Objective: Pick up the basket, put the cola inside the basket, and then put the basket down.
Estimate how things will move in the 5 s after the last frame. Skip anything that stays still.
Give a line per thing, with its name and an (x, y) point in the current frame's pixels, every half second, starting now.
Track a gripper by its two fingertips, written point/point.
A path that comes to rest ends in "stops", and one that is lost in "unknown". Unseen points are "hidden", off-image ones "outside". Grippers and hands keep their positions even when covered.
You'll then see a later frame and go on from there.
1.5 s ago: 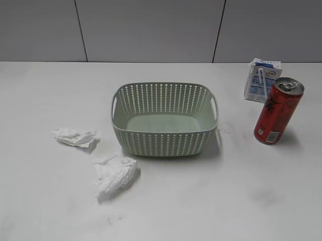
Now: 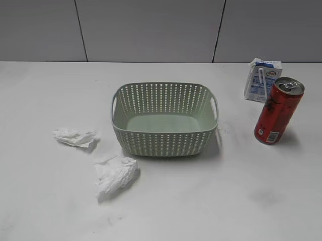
green perforated plastic basket: (165, 119) (165, 119) (165, 119) (165, 119) (165, 119) (165, 119) (165, 119) (165, 122) (165, 126) (163, 112) (166, 103)
robot's left gripper: outside outside outside outside outside/(25, 59) (79, 82)/(106, 84) (99, 103)/(124, 105) (110, 112)/(123, 113) (119, 116)/(119, 116) (111, 97)/(111, 97) (114, 92)/(114, 92)

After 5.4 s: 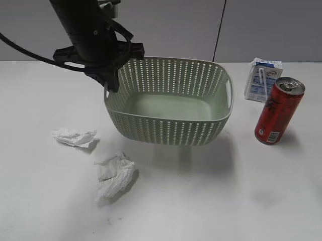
green perforated plastic basket: (169, 101) (171, 99) (171, 98) (170, 97) (173, 99) (180, 103) (186, 106) (188, 105) (188, 104) (179, 102) (173, 103)
red cola can: (279, 111) (279, 111) (279, 111) (279, 111) (270, 89) (255, 54) (240, 20) (215, 56) (190, 101) (173, 116) (167, 116)
robot's left gripper: (116, 90)/(116, 90) (118, 89)/(118, 89) (119, 88)/(119, 88) (118, 87)/(118, 87) (118, 87)/(118, 87) (120, 89)/(120, 89) (134, 100)/(134, 100) (137, 99)/(137, 99) (137, 99)/(137, 98) (127, 97)/(127, 97) (125, 100)/(125, 100)
robot's right gripper: outside (296, 61)/outside (274, 83)/(308, 84) (267, 95)/(300, 96) (272, 100)/(298, 102) (290, 48)/(318, 50) outside (200, 44)/(222, 55) (192, 68)/(218, 78) (232, 26)/(260, 34) (295, 43)/outside

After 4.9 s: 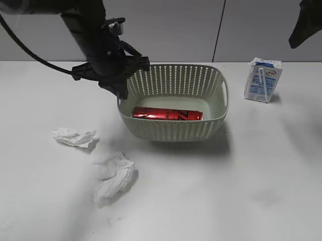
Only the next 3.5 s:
green perforated plastic basket: (173, 102) (170, 108) (169, 110) stops
red cola can: (168, 116) (165, 116) (164, 113) (164, 109) stops
robot's left gripper: (126, 96)/(126, 96) (116, 103)/(132, 101) (72, 78)/(103, 77) outside/(16, 78) outside outside outside outside
robot's right gripper: (293, 45)/outside (306, 23)/outside outside outside outside outside outside outside

